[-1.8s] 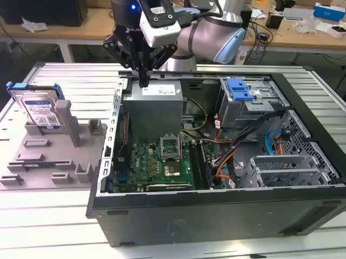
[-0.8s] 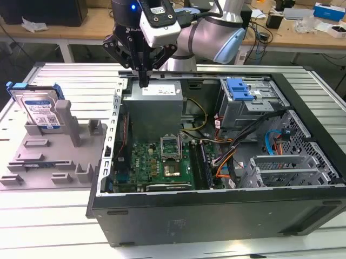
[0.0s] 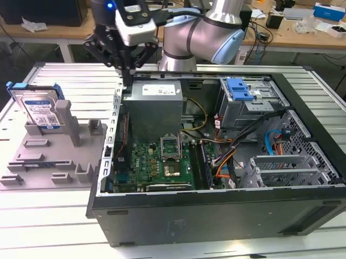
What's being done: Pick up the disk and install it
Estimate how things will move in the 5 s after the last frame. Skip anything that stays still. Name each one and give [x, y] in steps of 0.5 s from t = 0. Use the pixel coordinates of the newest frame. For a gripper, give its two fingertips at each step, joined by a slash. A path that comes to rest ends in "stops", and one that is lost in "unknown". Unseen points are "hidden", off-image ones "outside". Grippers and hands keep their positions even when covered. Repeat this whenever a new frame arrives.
gripper: [130, 83]/[129, 83] [114, 82]/[114, 82] [100, 80]/[99, 80] [90, 79]/[89, 79] [76, 76]/[76, 76] [67, 75]/[67, 75] [56, 73]/[56, 73] [45, 71]/[44, 71] [40, 70]/[40, 70] stops

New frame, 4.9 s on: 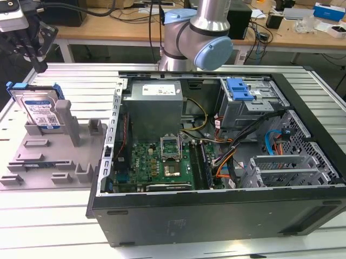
gripper: [40, 70]/[40, 70] [40, 70]/[40, 70] [40, 70]/[39, 70] [40, 70]/[39, 70] [39, 70]/[39, 70] [38, 70]/[38, 70] [36, 71]/[36, 71] [41, 70]/[28, 73] [45, 68]/[22, 73] stops

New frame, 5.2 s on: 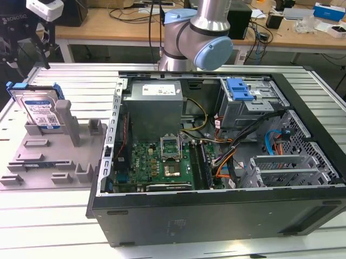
gripper: [43, 68]/[22, 76] [43, 68]/[24, 77] [44, 68]/[26, 78] [44, 69]/[28, 79] [43, 69]/[30, 80] [43, 69]/[32, 80] [44, 68]/[33, 79] [45, 67]/[34, 77] [44, 67]/[35, 77] [38, 68]/[29, 78] [36, 69]/[28, 80]

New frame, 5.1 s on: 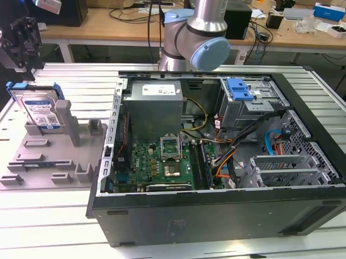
gripper: [36, 69]/[27, 80] [32, 71]/[23, 82] [26, 72]/[18, 83] [22, 74]/[14, 85] [22, 75]/[14, 86] [21, 77]/[14, 88] [22, 78]/[14, 89] [22, 78]/[14, 89] [22, 79]/[14, 90] [23, 80]/[15, 91] [23, 82]/[16, 93]

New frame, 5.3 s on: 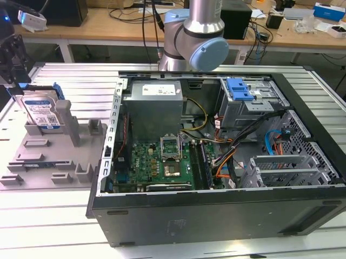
gripper: [24, 83]/[17, 94] [24, 85]/[17, 96] [26, 87]/[18, 98] [27, 89]/[20, 100] [27, 90]/[20, 101] [28, 91]/[21, 103] stops

